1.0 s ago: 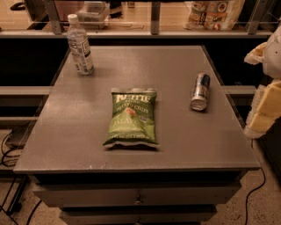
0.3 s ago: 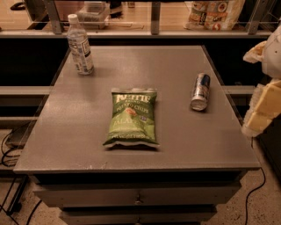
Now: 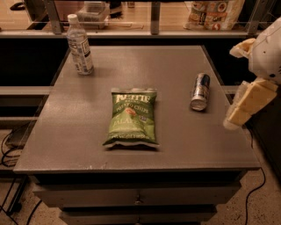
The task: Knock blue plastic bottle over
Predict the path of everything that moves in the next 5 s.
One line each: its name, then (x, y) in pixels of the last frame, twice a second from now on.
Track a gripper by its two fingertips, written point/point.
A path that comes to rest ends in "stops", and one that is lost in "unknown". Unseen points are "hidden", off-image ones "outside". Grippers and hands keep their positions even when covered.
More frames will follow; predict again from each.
robot gripper with yellow fingers: (228, 125)/(231, 52) (214, 115)/(223, 43) (192, 108)/(203, 41) (166, 101)/(178, 42) (140, 94)/(153, 42) (129, 88)/(144, 39) (118, 82)/(135, 36) (110, 76)/(128, 34) (105, 72)/(123, 32) (100, 73)/(119, 35) (90, 72)/(110, 37)

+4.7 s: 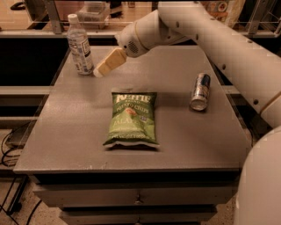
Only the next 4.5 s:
clear plastic water bottle: (80, 47) (80, 47) (80, 47) (80, 47) (85, 46) (91, 46) (97, 46) (108, 49) (112, 58) (112, 65)
robot gripper with yellow fingers: (97, 73)/(116, 36) (86, 71)/(107, 37) (74, 66)/(95, 36) (66, 60)/(87, 32) (69, 56)/(87, 31) (78, 54)/(92, 33) (86, 52)/(97, 35) (99, 57)/(106, 40) (101, 67)/(107, 50) (100, 75)/(106, 57)

